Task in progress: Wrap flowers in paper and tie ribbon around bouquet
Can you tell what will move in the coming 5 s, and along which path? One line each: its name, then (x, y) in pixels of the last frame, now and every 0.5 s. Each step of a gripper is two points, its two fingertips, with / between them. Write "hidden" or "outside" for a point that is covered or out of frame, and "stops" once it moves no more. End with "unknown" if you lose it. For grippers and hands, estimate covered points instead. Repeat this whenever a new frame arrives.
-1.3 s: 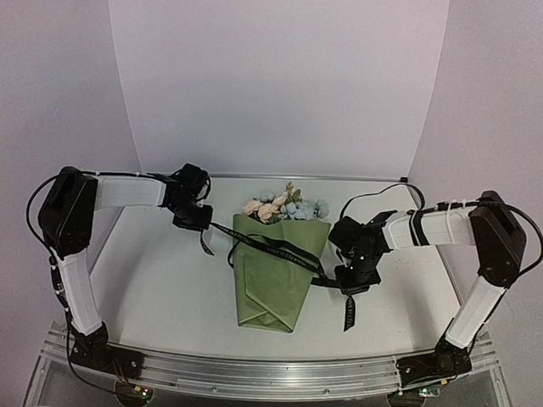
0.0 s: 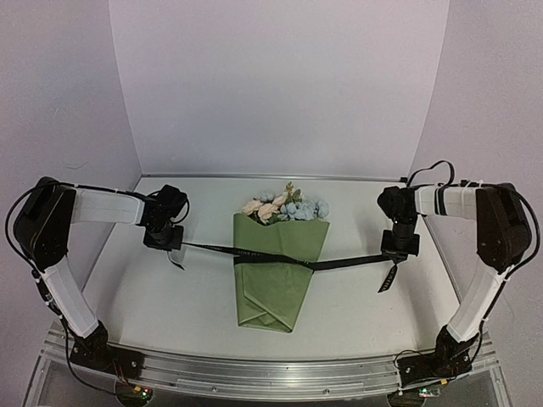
left gripper: (176, 248)/(181, 247) (168, 250)/(181, 244) (159, 252)/(182, 241) (159, 255)/(188, 240) (212, 267)/(224, 249) (228, 267)/(228, 244) (231, 261)/(230, 246) (234, 252)/(234, 248) stops
right gripper: (394, 261)/(398, 262) (392, 258)/(403, 261) (390, 255)/(407, 260) (385, 253)/(408, 261) (361, 258)/(382, 269) (356, 256)/(375, 271) (347, 257)/(364, 272) (335, 257)/(350, 276) (317, 251)/(327, 273) (319, 258)/(325, 272) (321, 267)/(323, 271)

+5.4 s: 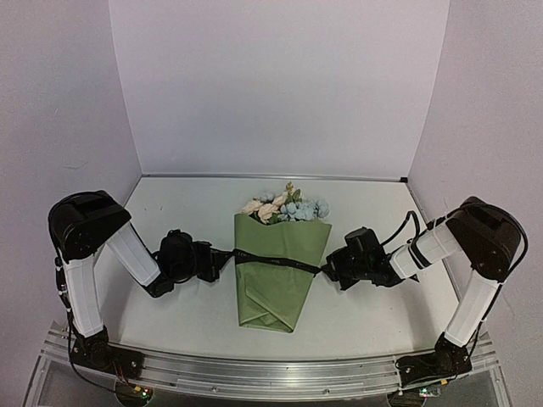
flower bouquet in green paper: (278, 256) (278, 255) (278, 250) (275, 250) (274, 254) (270, 257) (263, 258) (261, 258) (261, 258) (263, 256) (265, 253)
black printed ribbon: (294, 264) (295, 263) (288, 264) (280, 268) (284, 274) (286, 278) (285, 281) (284, 282) (284, 282) (284, 279) (285, 275)
left gripper: (232, 254)/(232, 251) (224, 253)/(224, 250) (197, 262)/(197, 259) (167, 265)/(167, 261) (161, 266)/(161, 262) (169, 263)/(175, 258) (186, 257)/(202, 249) (206, 265)/(219, 259) (228, 279)/(234, 275) (232, 277)/(236, 274) (231, 271)/(234, 268)
right gripper: (321, 267)/(322, 270) (330, 262)/(332, 266) (360, 265)/(362, 269) (378, 266)/(380, 270) (386, 274)/(388, 277) (368, 275)/(375, 278) (329, 270)/(345, 271) (305, 275)/(317, 279) (285, 283)/(290, 291) (284, 281)/(287, 288) (289, 276)/(291, 282)

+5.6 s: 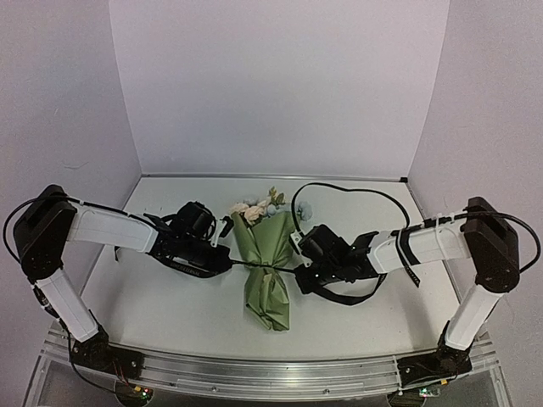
flower bouquet in green paper: (267, 250) (274, 258) stops
black printed ribbon: (285, 270) (286, 276) (284, 282) (284, 282) (284, 282) (284, 282) (288, 282) (296, 282) (298, 282) (299, 280) (286, 270)
left gripper: (231, 265)/(232, 261) (241, 265)/(244, 261) (244, 263)/(254, 260) (223, 279)/(235, 276) (216, 302)/(226, 298) (215, 301)/(221, 297) (239, 285)/(244, 281) (286, 265)/(290, 261) (297, 265)/(301, 261) (298, 265)/(301, 261) (307, 282)/(311, 278)
right gripper: (294, 270)/(296, 274) (306, 279)/(309, 285) (315, 290)/(324, 302) (319, 288)/(328, 299) (326, 290)/(335, 301) (332, 291)/(343, 303) (347, 289)/(360, 298) (372, 285)/(393, 287) (374, 272)/(399, 278) (375, 257)/(383, 260) (345, 186)/(348, 189)

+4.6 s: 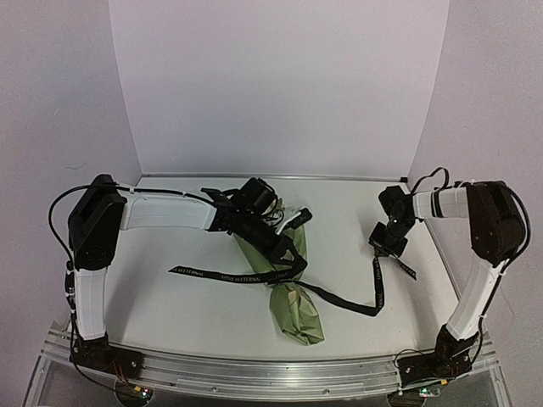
black printed ribbon: (299, 280) (285, 269) (281, 268) (280, 268) (278, 267) (274, 266) (271, 267) (271, 269) stops
left gripper: (298, 265)/(301, 261) (308, 284)/(312, 279) (309, 287)/(313, 283) (292, 260)/(303, 254) (279, 239)/(293, 232) (275, 231)/(288, 223) (271, 217)/(279, 204) (266, 208)/(271, 197) (255, 204)/(257, 197) (249, 203)/(250, 198) (249, 205)/(250, 200)
right gripper: (375, 254)/(379, 256) (340, 178)/(342, 182) (316, 166)/(318, 170) (307, 166)/(310, 169) (292, 165)/(295, 169) (270, 163)/(272, 167) (257, 163)/(259, 167) (257, 182)/(259, 187) (290, 233)/(301, 241) (306, 264)/(319, 276) (304, 271)/(309, 280)

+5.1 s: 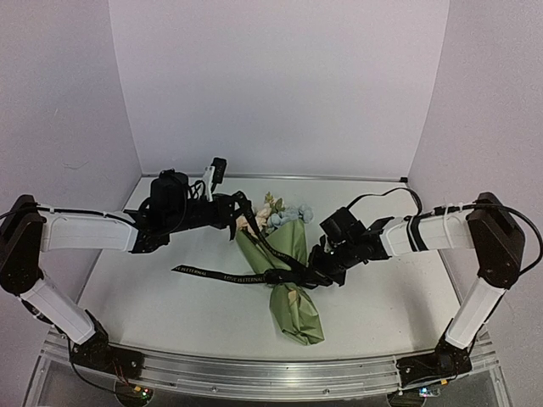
black printed ribbon: (266, 270) (267, 270) (267, 270) (270, 271) (272, 272) (278, 274) (282, 277) (285, 281) stops
left gripper: (249, 205)/(249, 200) (277, 243)/(281, 235) (306, 280)/(313, 270) (338, 286)/(344, 279) (367, 293)/(373, 289) (382, 310)/(388, 306) (374, 336)/(380, 332) (365, 352)/(373, 350) (362, 322)/(376, 319) (301, 267)/(316, 258) (272, 249)/(285, 238)
right gripper: (305, 271)/(308, 279) (293, 256)/(296, 262) (281, 240)/(284, 244) (281, 240)/(284, 244) (281, 240)/(284, 244) (280, 240)/(284, 245) (280, 242)/(283, 246) (278, 244)/(282, 247) (277, 245)/(281, 248) (282, 240)/(286, 243) (284, 235)/(290, 241)

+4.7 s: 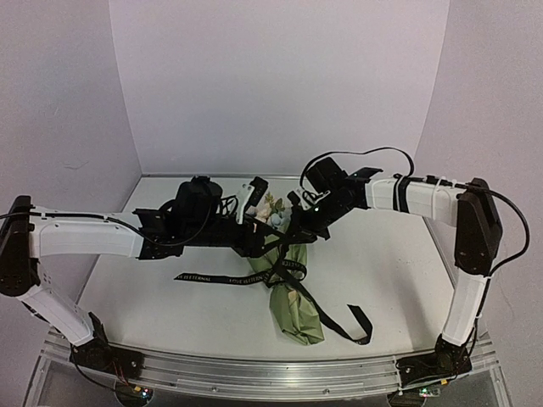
black printed ribbon: (286, 281) (286, 280) (286, 280) (286, 280) (286, 281) (286, 281) (287, 282) (289, 283) (291, 285) (293, 286) (295, 288)
left gripper: (272, 248)/(287, 237) (272, 249)/(284, 238) (272, 251)/(282, 240) (274, 250)/(280, 240) (278, 243)/(280, 238) (278, 242)/(279, 237) (277, 236)/(278, 231) (276, 230)/(278, 225) (269, 240)/(273, 234) (259, 261)/(265, 253) (248, 281)/(258, 273)
right gripper: (284, 237)/(288, 241) (283, 234)/(291, 241) (282, 230)/(293, 242) (286, 226)/(299, 243) (288, 261)/(298, 273) (279, 270)/(286, 282) (285, 277)/(291, 287) (294, 284)/(298, 291) (301, 288)/(305, 294) (307, 289)/(311, 295) (313, 291)/(318, 296)

